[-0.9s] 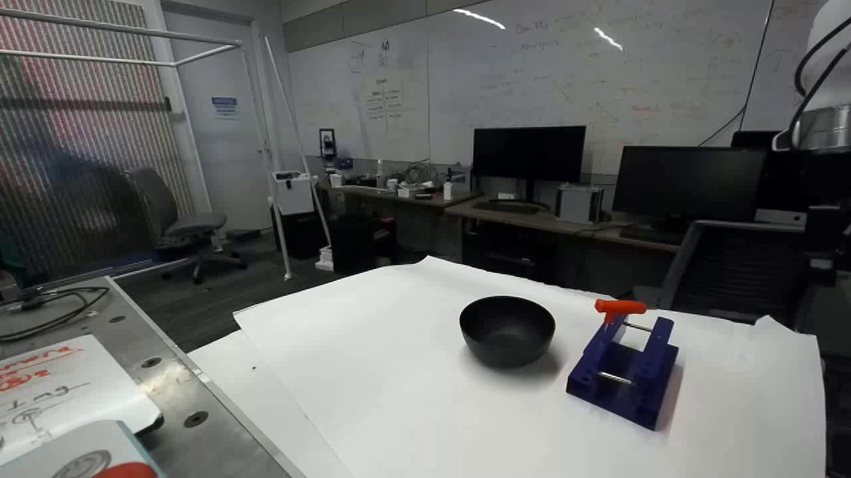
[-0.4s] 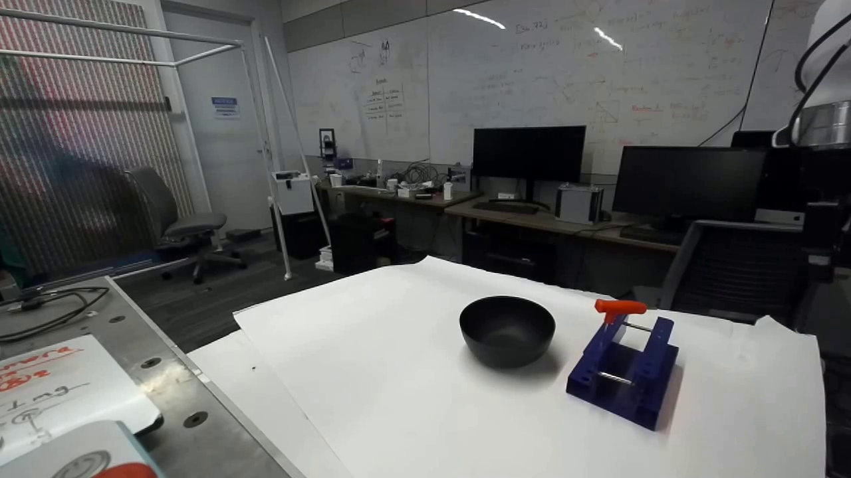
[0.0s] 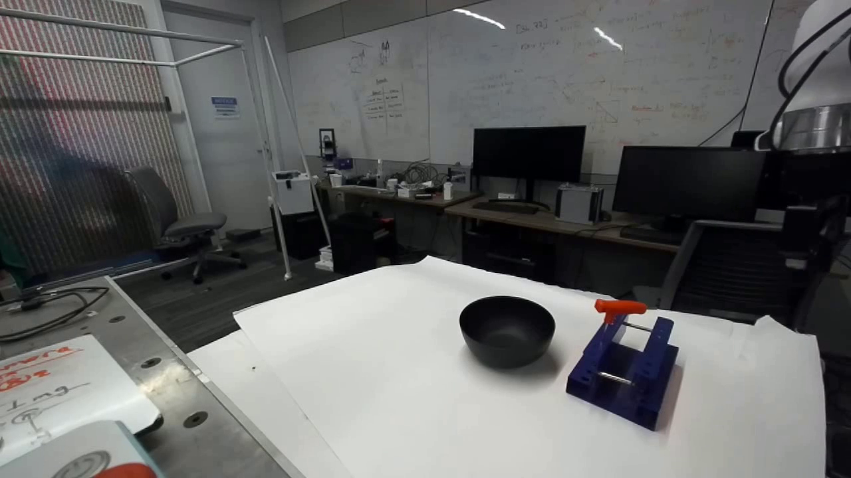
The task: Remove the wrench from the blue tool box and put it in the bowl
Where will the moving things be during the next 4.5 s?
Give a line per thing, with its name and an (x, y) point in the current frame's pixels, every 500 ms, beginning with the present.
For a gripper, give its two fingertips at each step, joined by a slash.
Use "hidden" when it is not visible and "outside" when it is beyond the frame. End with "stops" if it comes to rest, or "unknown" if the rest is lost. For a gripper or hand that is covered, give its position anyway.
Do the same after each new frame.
orange T-handle wrench: (616, 320) (616, 320) (616, 320) (610, 308) (599, 283) (586, 259) (563, 265) (544, 294) (540, 311) (536, 329)
blue tool box: (624, 370) (624, 370) (624, 370) (617, 368) (604, 361) stops
gripper: (818, 273)/(798, 287) (709, 286)/(695, 304) (649, 304)/(638, 328) (624, 316)/(620, 327) (614, 299)/(610, 305) (594, 253)/(589, 256) (568, 257)/(561, 257) (550, 312)/(541, 311) (538, 338)/(521, 335) (557, 327)/(521, 322)

